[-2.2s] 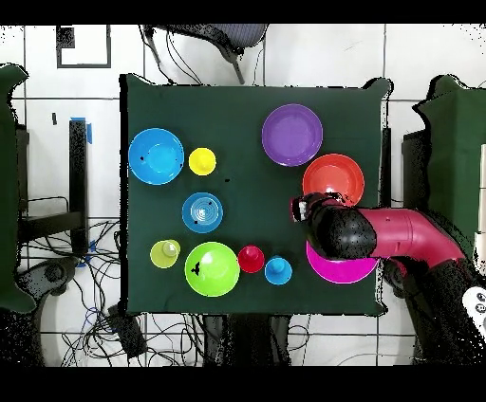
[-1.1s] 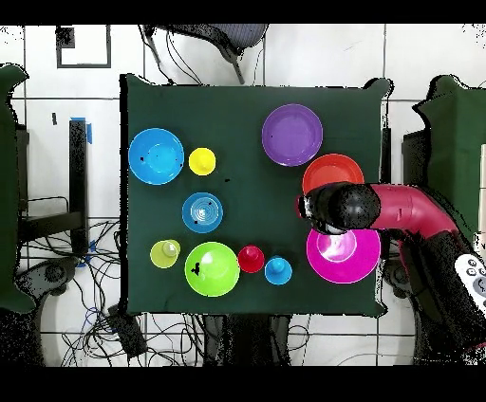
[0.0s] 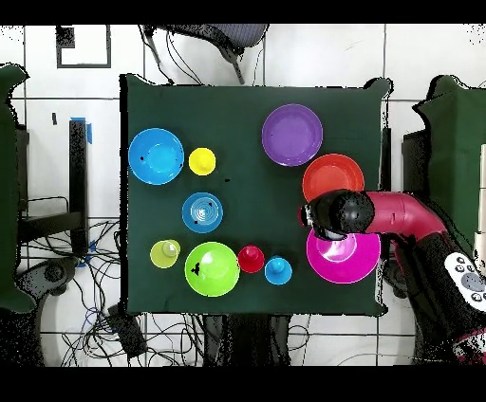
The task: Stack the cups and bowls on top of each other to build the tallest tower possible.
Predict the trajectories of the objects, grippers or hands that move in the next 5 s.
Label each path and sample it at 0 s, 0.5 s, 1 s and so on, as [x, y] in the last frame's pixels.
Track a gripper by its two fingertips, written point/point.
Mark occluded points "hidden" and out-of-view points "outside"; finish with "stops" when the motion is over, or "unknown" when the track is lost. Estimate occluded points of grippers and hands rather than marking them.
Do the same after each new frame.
large magenta bowl: [343, 247] [343, 247] [343, 247] [343, 247] [344, 248] [346, 252] [351, 259] [355, 263] stops
gripper: [305, 216]/[319, 214] [308, 215]/[322, 213] [307, 214]/[322, 211] [306, 214]/[320, 211] [307, 217]/[321, 214] [314, 222]/[328, 220] [327, 228]/[341, 226] [337, 231]/[351, 229] [339, 218]/[354, 218] [345, 209]/[360, 209] [351, 206]/[366, 206]

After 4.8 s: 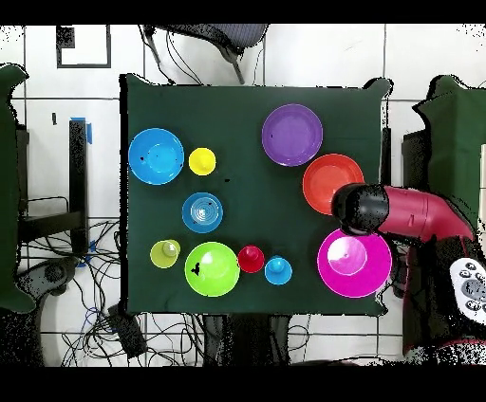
gripper: [348, 206]/[364, 207] [353, 205]/[369, 206] [351, 206]/[366, 206] [351, 208]/[366, 209] [355, 215]/[370, 216] [354, 215]/[369, 216] [353, 215]/[369, 216] [353, 215]/[368, 216] [352, 215]/[368, 216] [349, 213]/[365, 214] [343, 212]/[358, 213]

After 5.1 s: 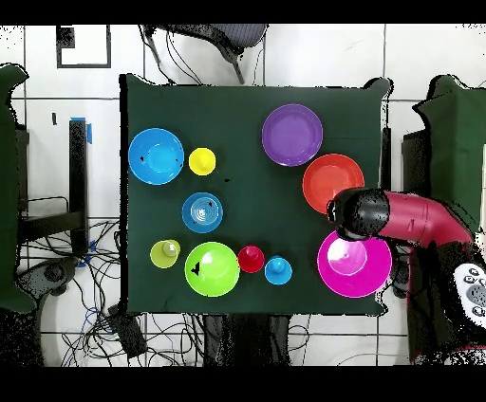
gripper: [341, 212]/[356, 213] [325, 220]/[340, 220] [314, 230]/[329, 229] [321, 232]/[336, 232] [332, 231]/[347, 231] [335, 225]/[350, 226] [325, 219]/[340, 219] [316, 217]/[331, 216] [321, 222]/[335, 222] [330, 227]/[345, 228] [337, 233]/[352, 234]

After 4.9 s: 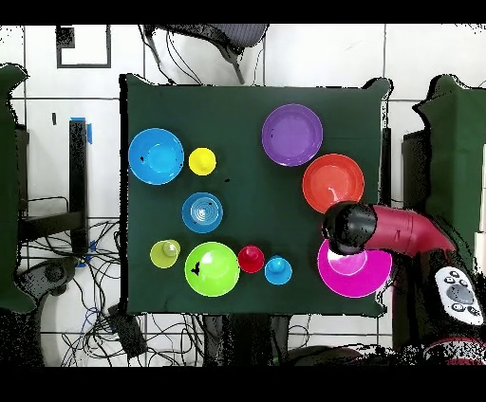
gripper: [335, 231]/[350, 232] [343, 239]/[358, 240] [348, 247]/[363, 248] [346, 253]/[361, 255] [347, 259]/[361, 262] [339, 259]/[353, 262] [335, 259]/[348, 262] [334, 259]/[347, 261] [333, 258]/[347, 261] [331, 256]/[345, 258] [337, 252]/[350, 255]

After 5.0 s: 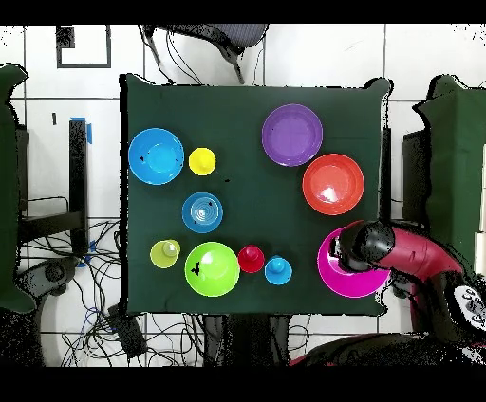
gripper: [337, 252]/[351, 255] [346, 247]/[360, 250] [346, 247]/[360, 250] [346, 247]/[360, 250] [344, 246]/[358, 249] [338, 236]/[352, 239] [330, 218]/[345, 221] [318, 213]/[333, 216] [304, 218]/[318, 220] [305, 225]/[319, 228] [317, 225]/[331, 228]

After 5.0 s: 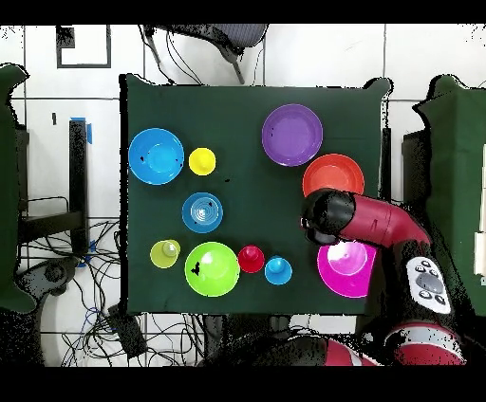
gripper: [317, 225]/[331, 228] [325, 224]/[341, 228] [323, 231]/[338, 235] [322, 239]/[336, 243] [318, 244]/[331, 248] [322, 240]/[335, 243] [331, 232]/[345, 236] [331, 232]/[345, 236] [337, 231]/[351, 235] [343, 233]/[358, 238] [346, 234]/[360, 239]

